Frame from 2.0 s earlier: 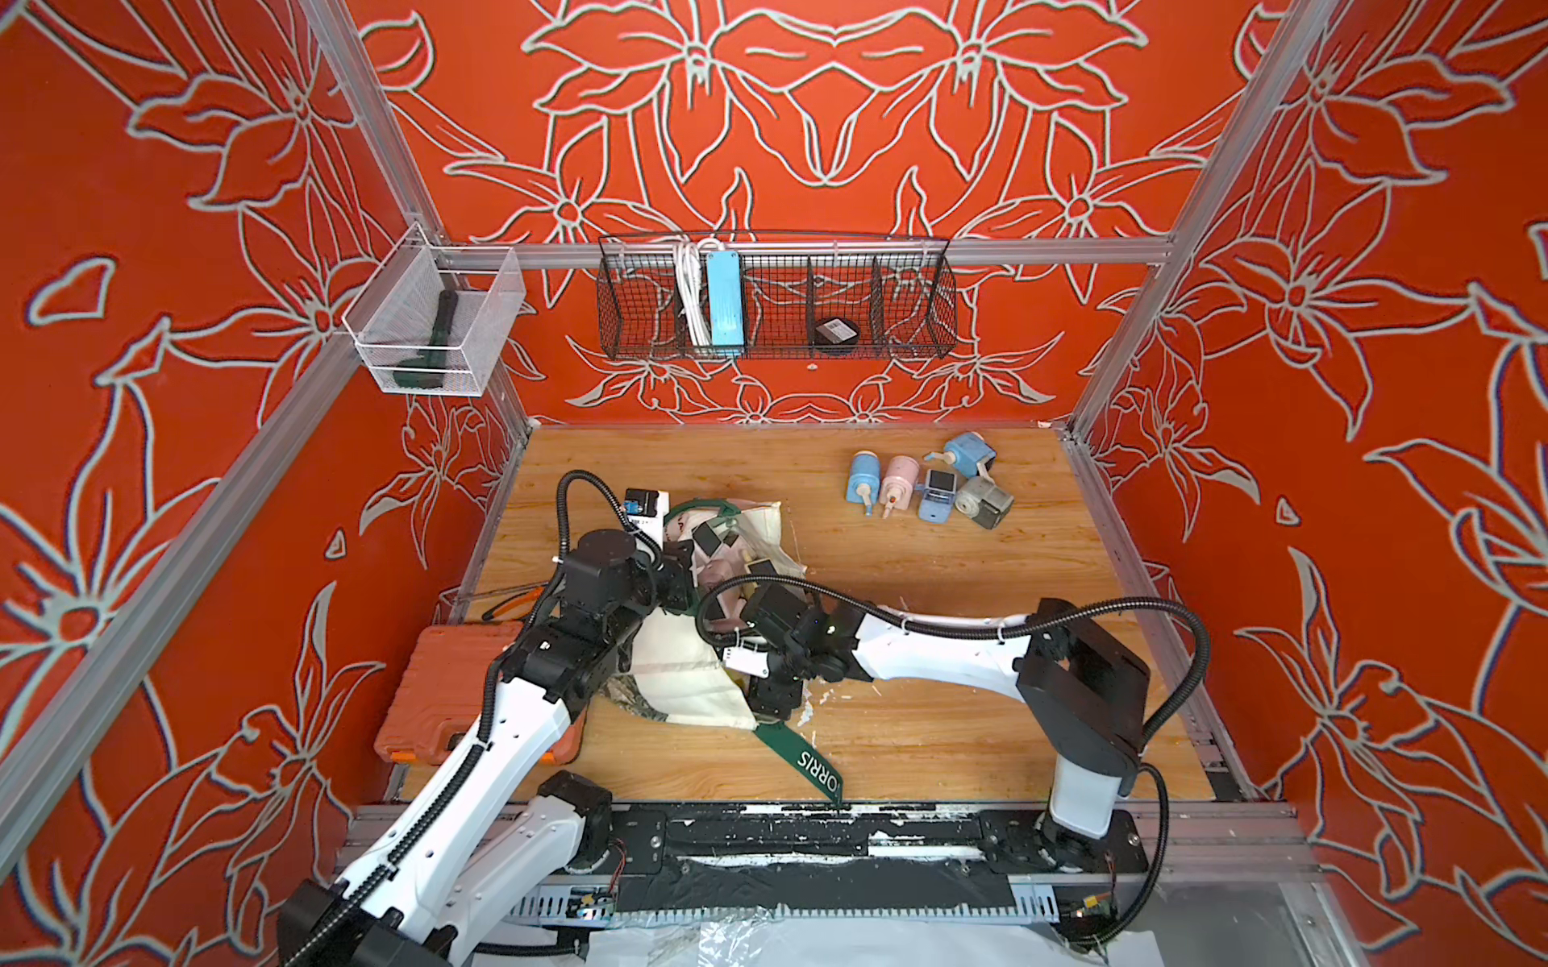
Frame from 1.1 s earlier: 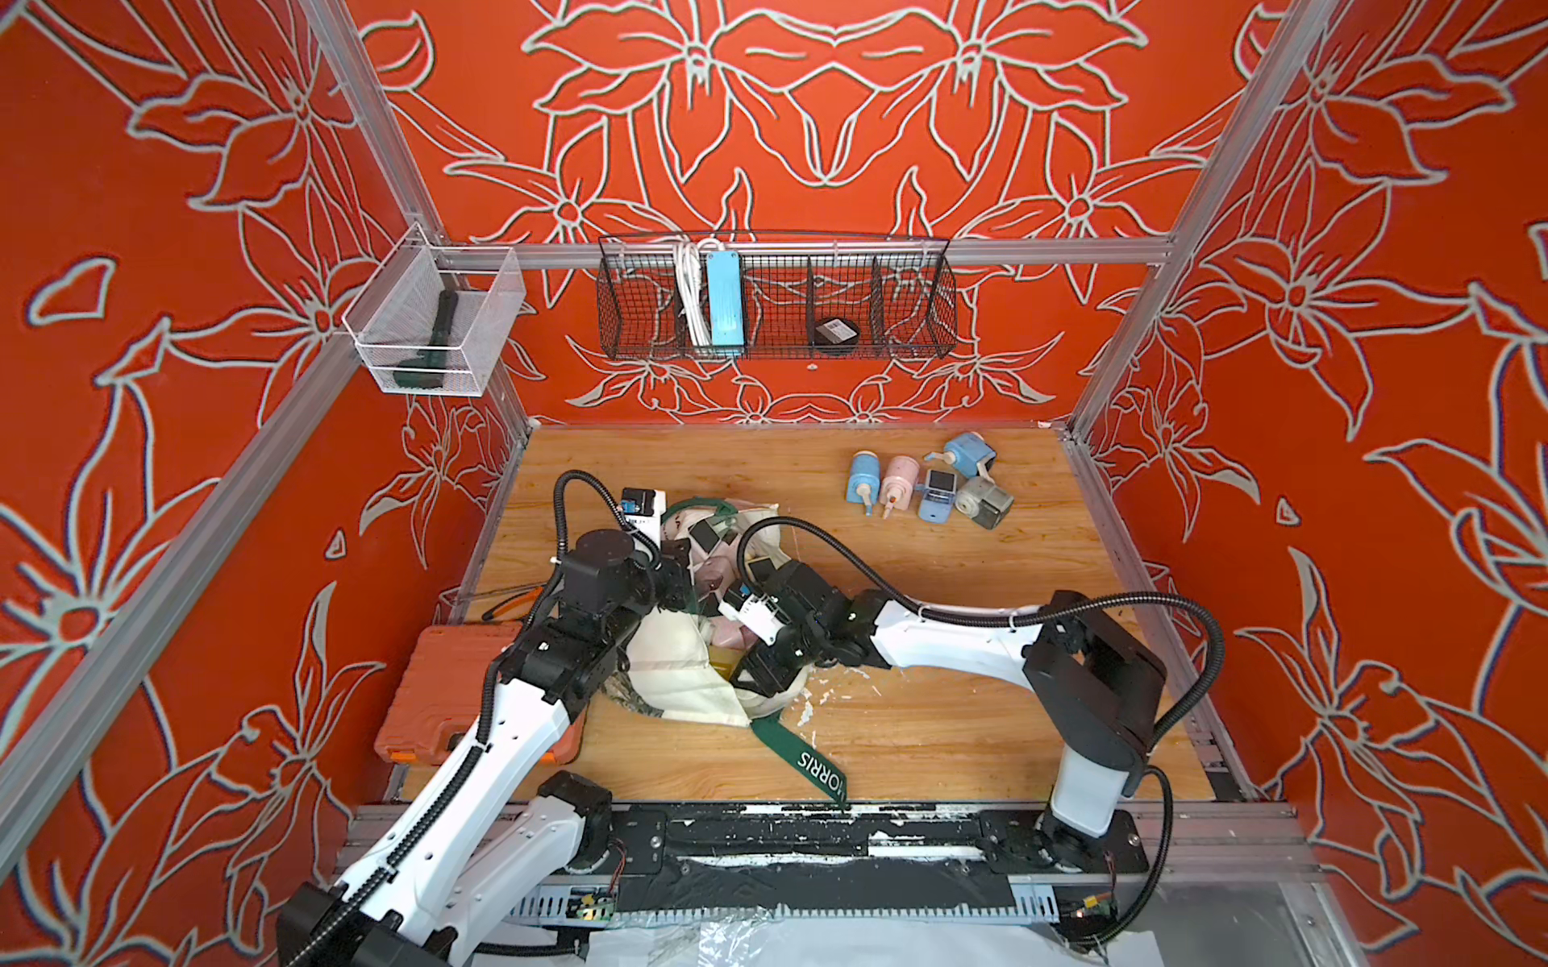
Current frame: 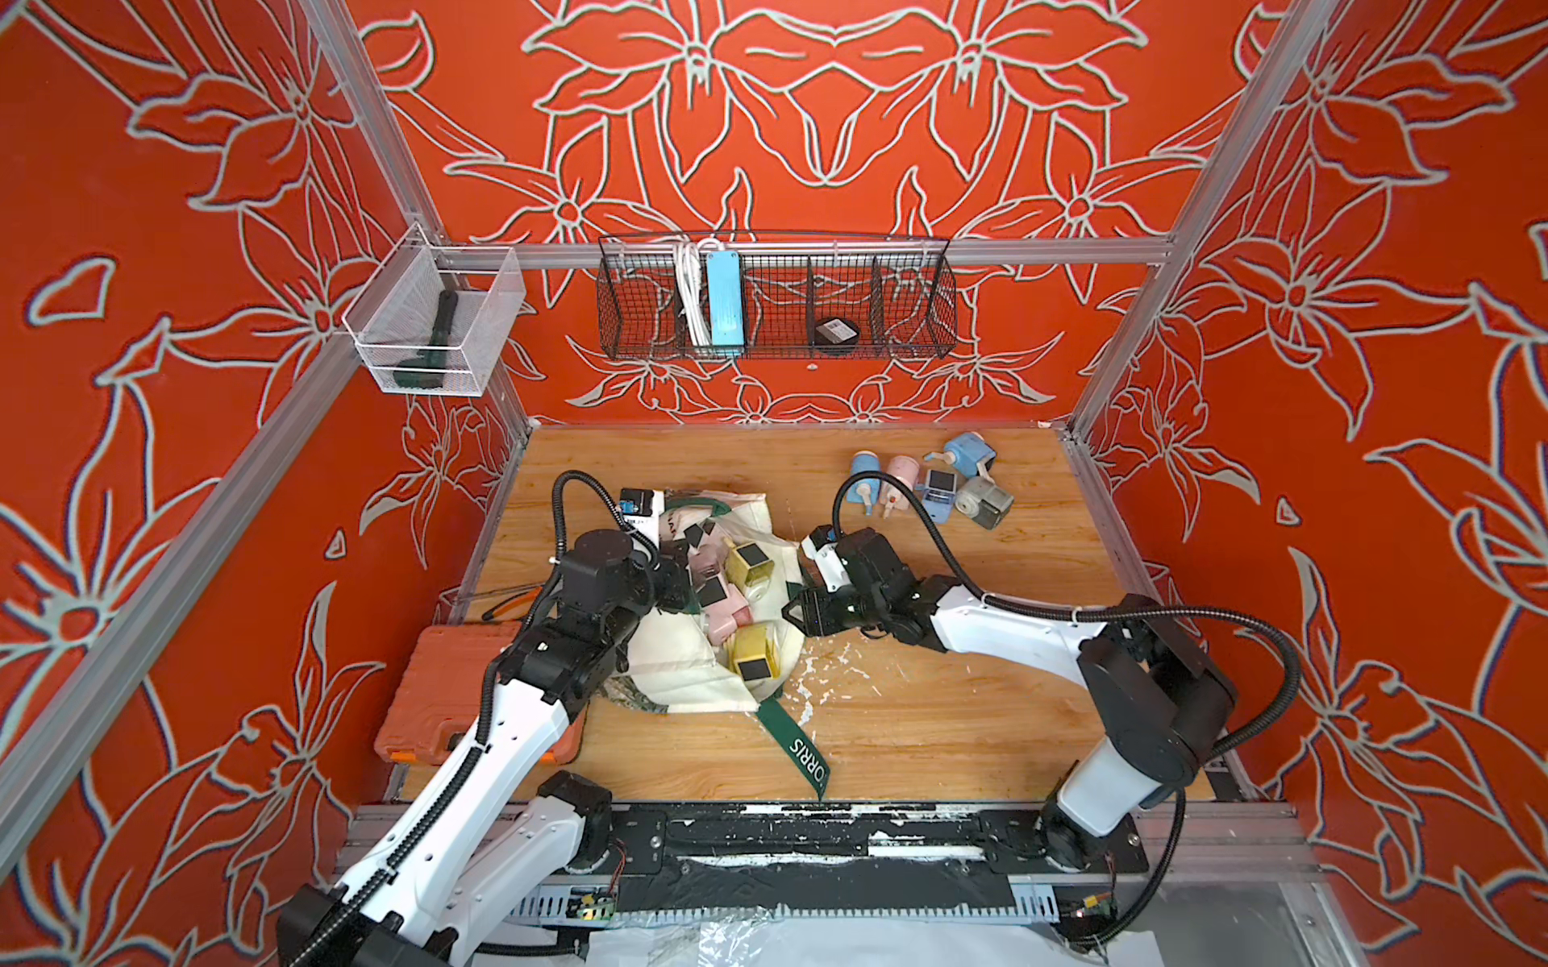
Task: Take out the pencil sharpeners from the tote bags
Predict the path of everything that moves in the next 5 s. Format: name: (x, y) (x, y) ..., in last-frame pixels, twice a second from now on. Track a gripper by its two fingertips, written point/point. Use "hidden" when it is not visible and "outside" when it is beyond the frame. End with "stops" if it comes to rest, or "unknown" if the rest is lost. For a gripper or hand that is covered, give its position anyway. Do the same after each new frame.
yellow pencil sharpener: (752, 655) (752, 655) hidden hidden (759, 641) (786, 623) (822, 585) hidden (1029, 499) stops
robot's right gripper: (782, 615)/(807, 608) (754, 650)/(785, 619) (728, 660)/(765, 622) (722, 658)/(759, 617) (742, 662)/(783, 625) (763, 660)/(801, 627) (860, 547)/(909, 533) (1006, 485)/(1053, 512) stops

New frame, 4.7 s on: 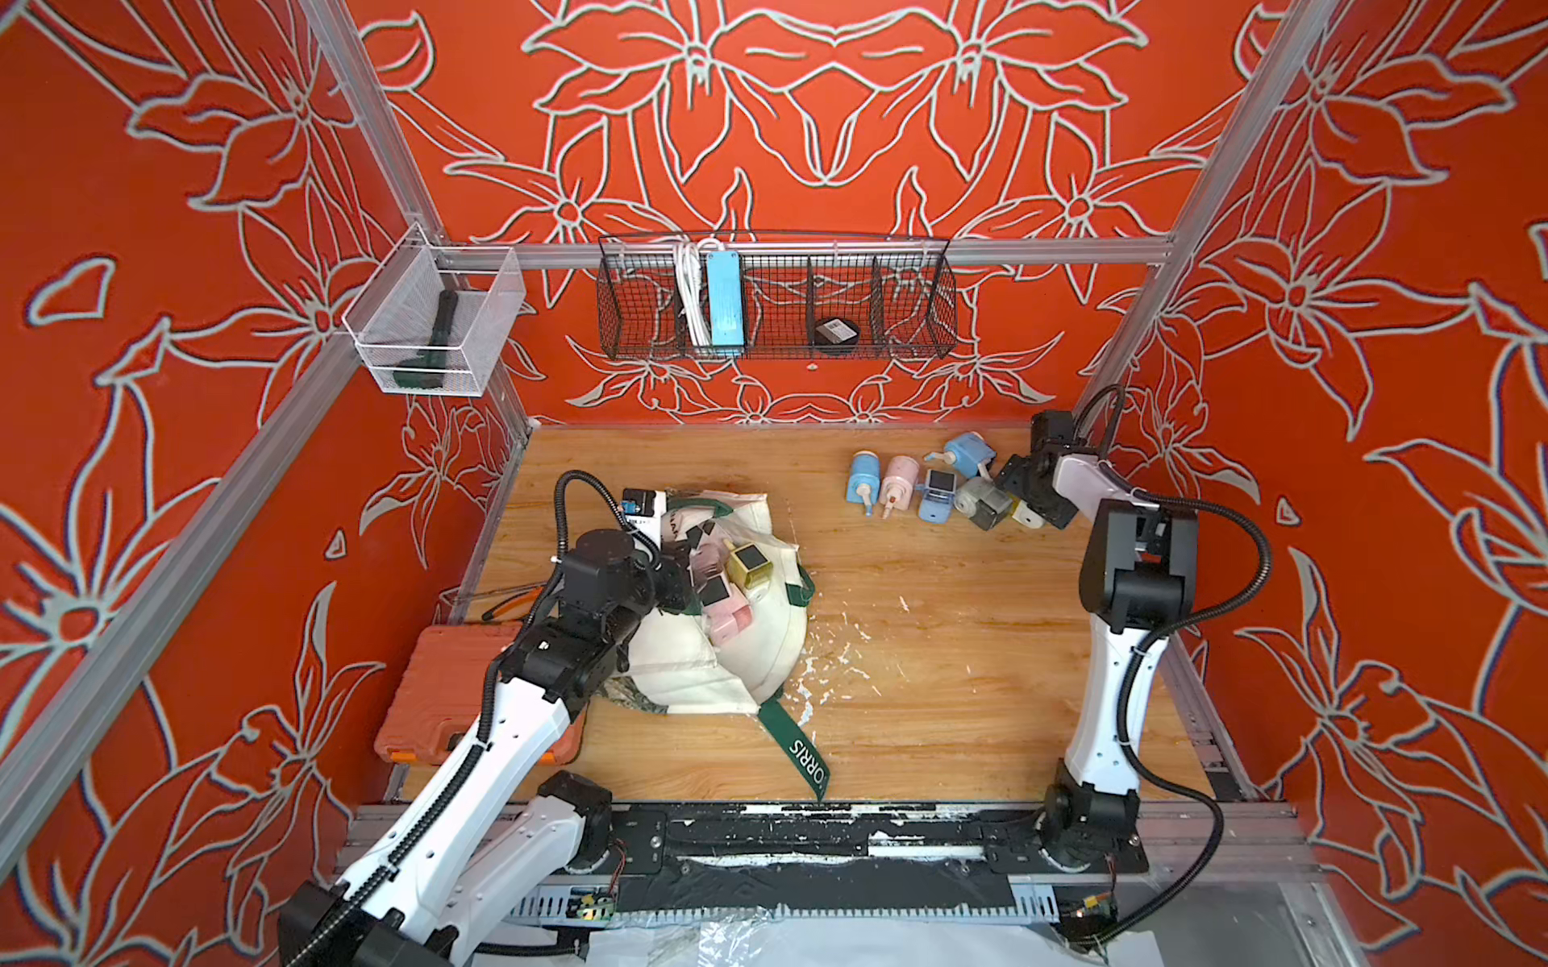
yellow pencil sharpener: (750, 566) (750, 566) (750, 566) (750, 566) (750, 566) (750, 566) (747, 563) (737, 559) (728, 555) (741, 552) (788, 531)
robot's right gripper: (1011, 485)/(1056, 514) (1019, 476)/(1069, 508) (978, 491)/(1033, 506) (920, 558)/(956, 554) (825, 622)/(855, 603) (746, 607)/(783, 586) (735, 579)/(780, 558) (721, 568)/(750, 553) (714, 566)/(741, 550) (724, 569)/(743, 555) (766, 543)/(787, 528)

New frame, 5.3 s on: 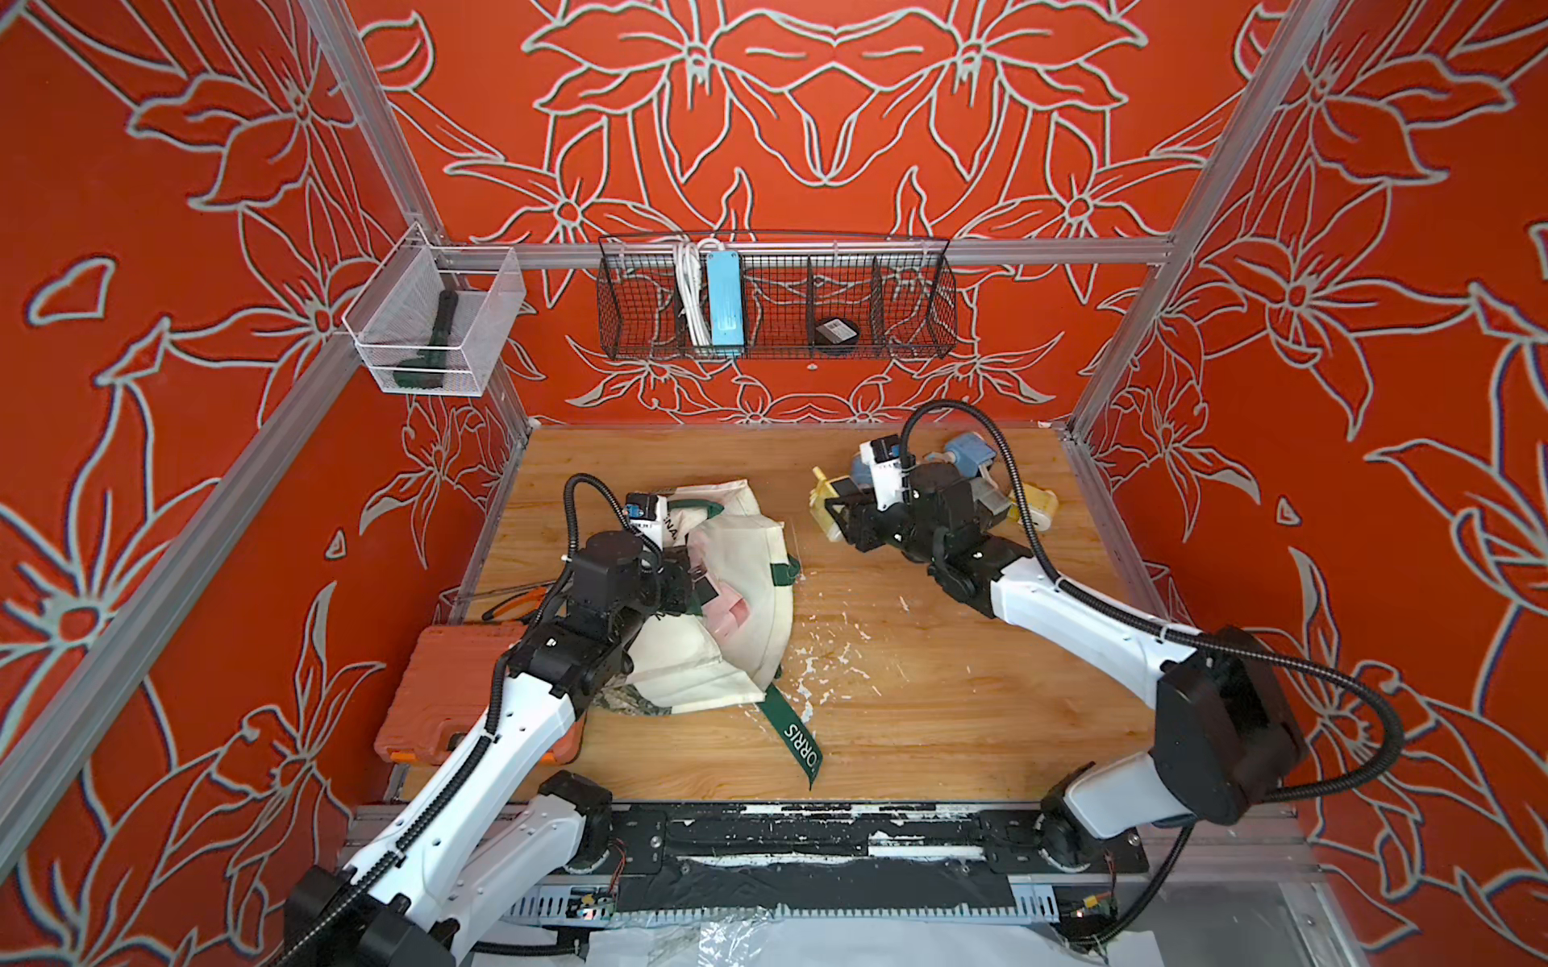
cream tote bag with green straps: (706, 604) (706, 604) (706, 604) (706, 606) (705, 613) (705, 622) (708, 630) (709, 634) stops
pink pencil sharpener: hidden hidden hidden hidden (709, 563) (710, 569) (713, 579) (718, 587) (725, 594) (756, 591) (793, 583)
pink pencil sharpener with dark drawer: (704, 587) (704, 587) (704, 587) (704, 589) (705, 594) (709, 604) (714, 615) (717, 620) stops
light pink pencil sharpener: (723, 612) (723, 612) (723, 612) (725, 615) (727, 624) (729, 637) (732, 650) (736, 656) (741, 657) (746, 663) (750, 670)
robot's right gripper: (825, 504)/(849, 496) (818, 526)/(839, 527) (812, 512)/(841, 518) (831, 514)/(867, 519) (754, 639)/(778, 624) (704, 712)/(729, 674) (735, 623)/(772, 585) (702, 623)/(738, 581) (699, 612)/(732, 577) (723, 624)/(755, 588) (793, 585)/(832, 557)

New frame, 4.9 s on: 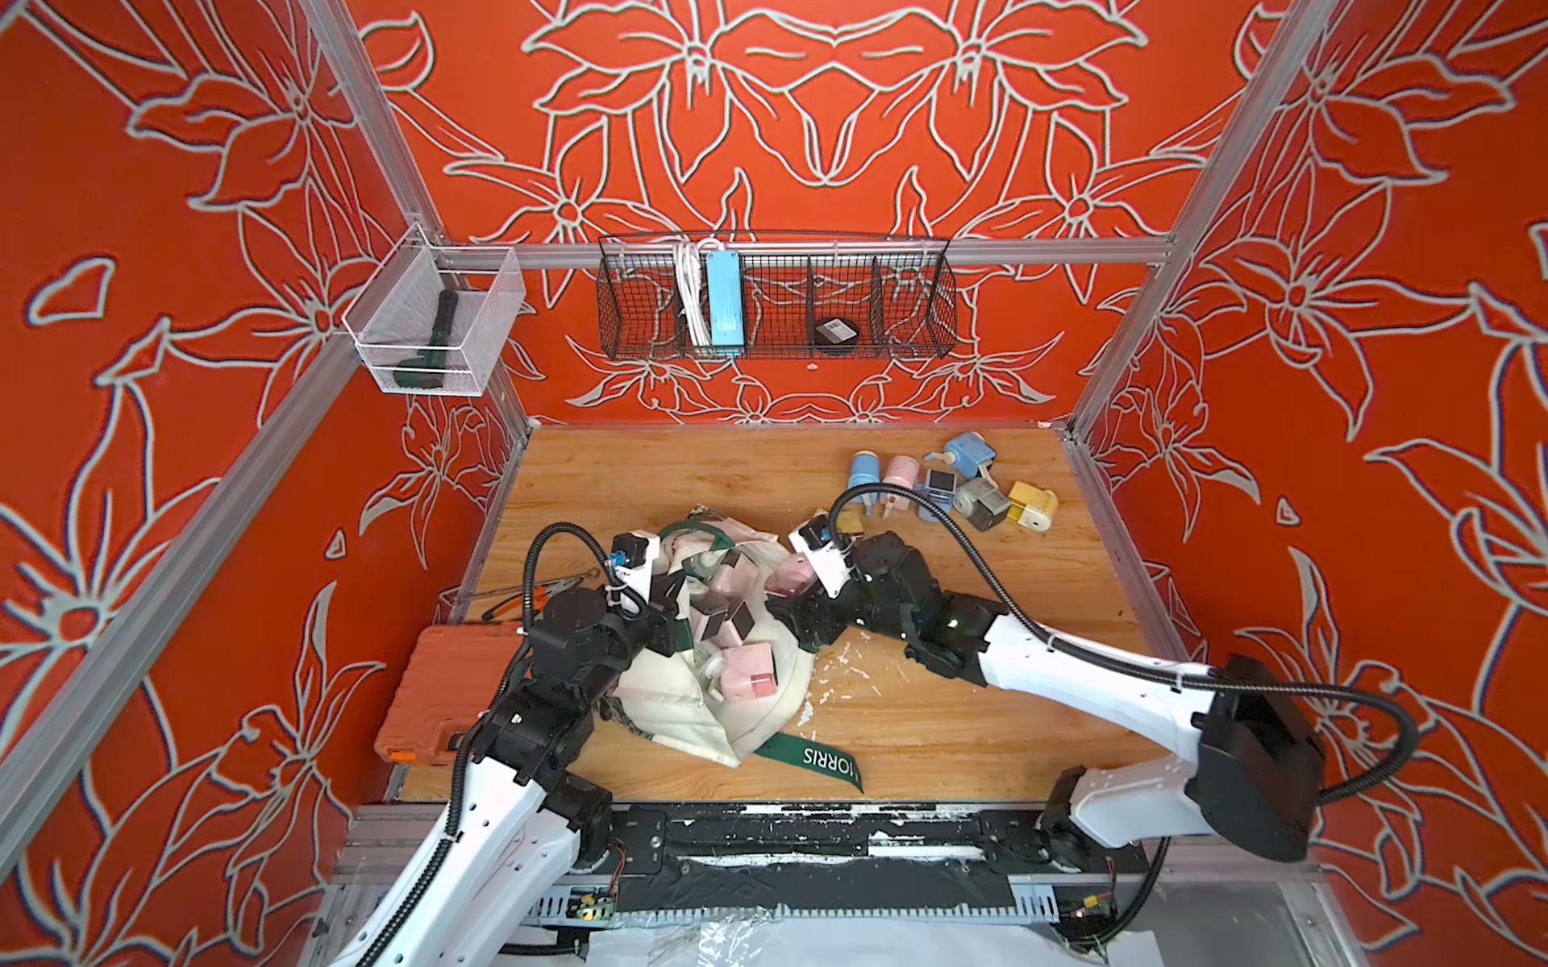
pink pencil sharpener: (793, 583) hidden (905, 539) (898, 541) (889, 539) (875, 531) stops
robot's right gripper: (770, 601)/(806, 568) (862, 552)/(907, 549) (873, 533)/(917, 538) (865, 532)/(913, 538) (863, 532)/(913, 538) (850, 528)/(896, 537) (813, 574)/(852, 563) (732, 635)/(768, 623) (696, 617)/(726, 612) (672, 613)/(700, 610) (694, 620)/(717, 612)

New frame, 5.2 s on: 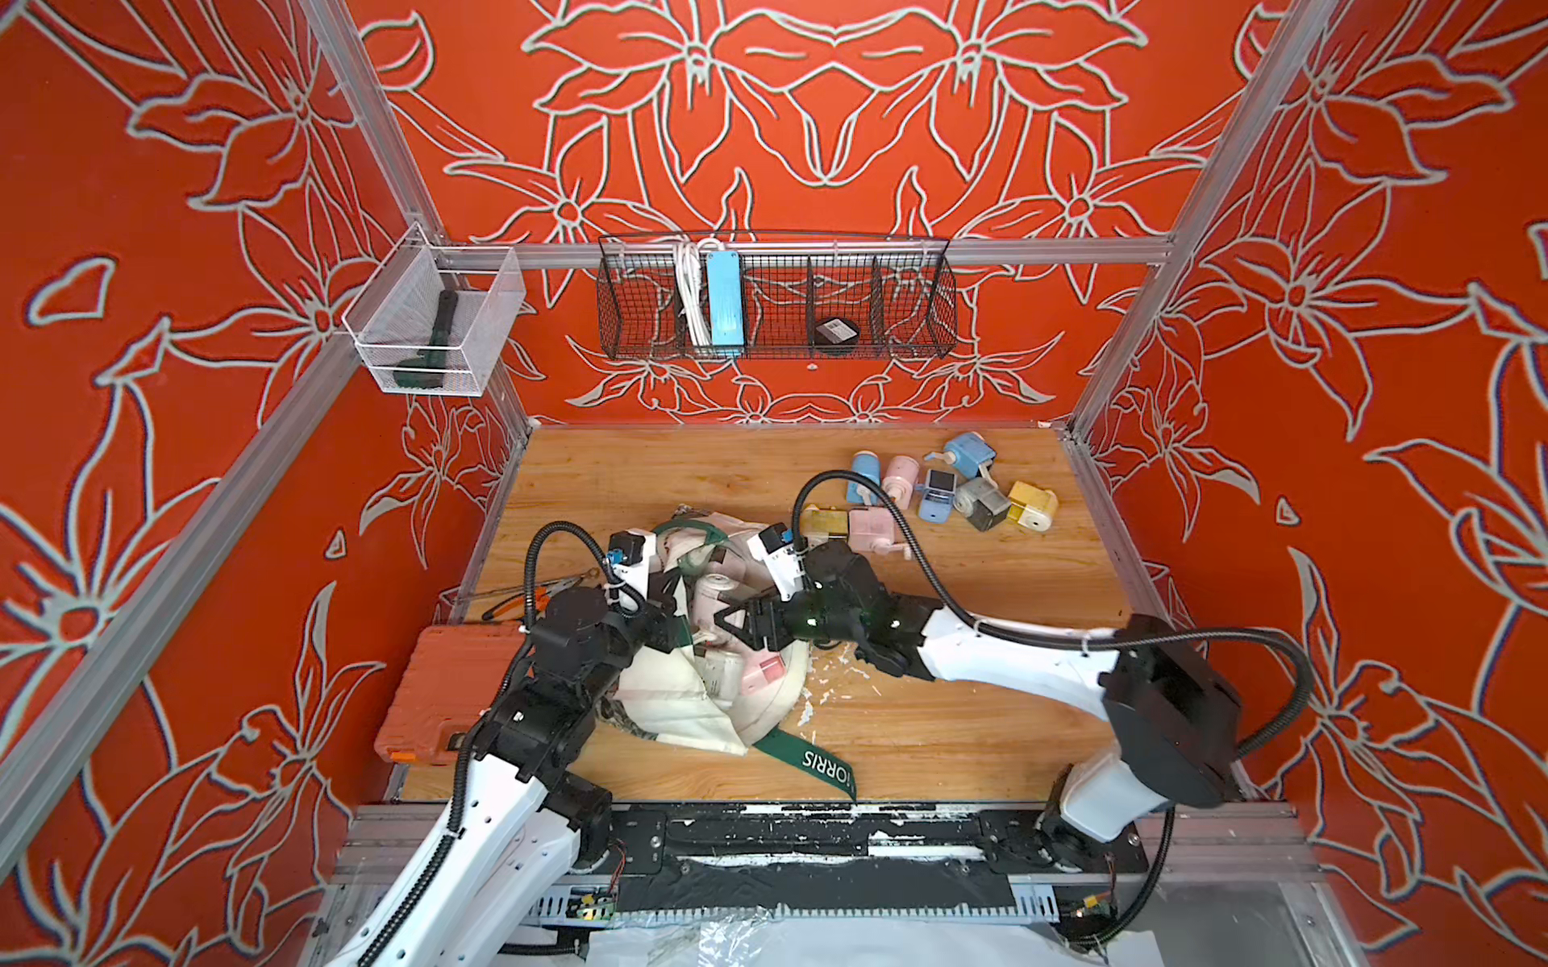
pink pencil sharpener with dark drawer: (745, 614) (843, 588) (939, 530) (953, 537) (934, 535) (929, 532) (932, 533) (922, 532) stops
robot's right gripper: (715, 621)/(738, 609) (819, 593)/(843, 578) (942, 529)/(972, 542) (934, 521)/(957, 541) (918, 519)/(937, 540) (913, 523)/(944, 556) (922, 534)/(962, 567) (909, 520)/(952, 540) (902, 529)/(947, 546) (801, 598)/(834, 584) (743, 677)/(770, 655)

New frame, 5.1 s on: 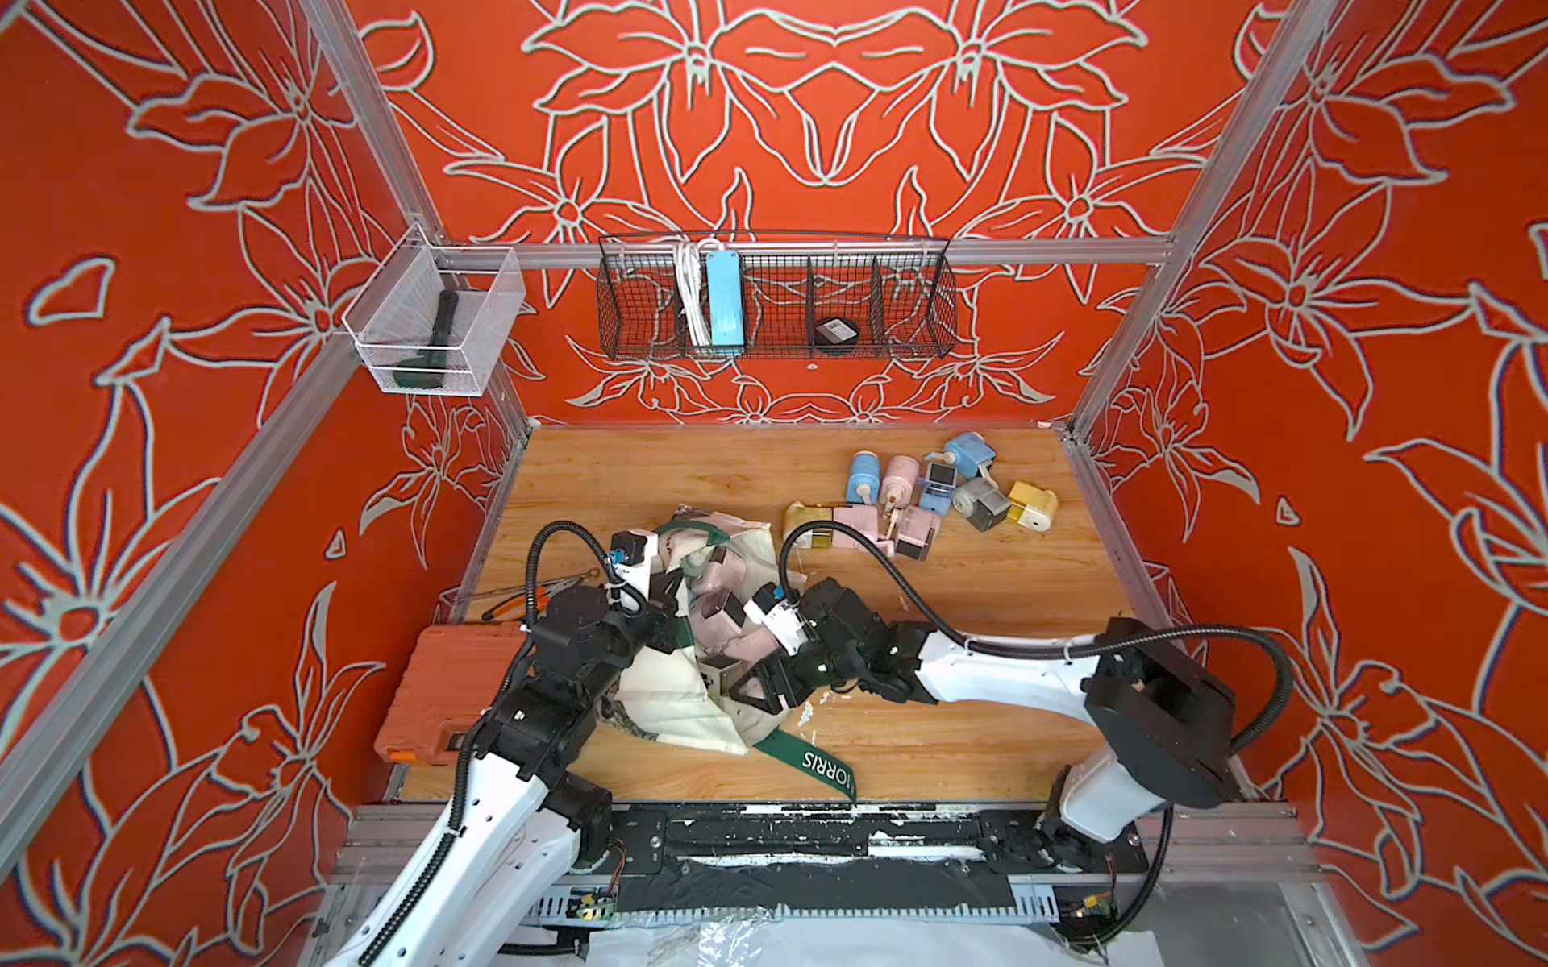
grey pencil sharpener: (721, 674) (724, 676) (733, 662) (803, 614) (915, 557) (965, 546) (970, 555) (959, 542) (960, 542) (962, 542) hidden
robot's right gripper: (730, 696)/(756, 675) (704, 690)/(734, 674) (711, 678)/(731, 664) (779, 615)/(800, 599) (910, 523)/(938, 527) (976, 531)/(1001, 546) (965, 535)/(986, 552) (952, 518)/(973, 538) (948, 530)/(985, 564) (977, 506)/(1018, 541) (906, 507)/(944, 518)

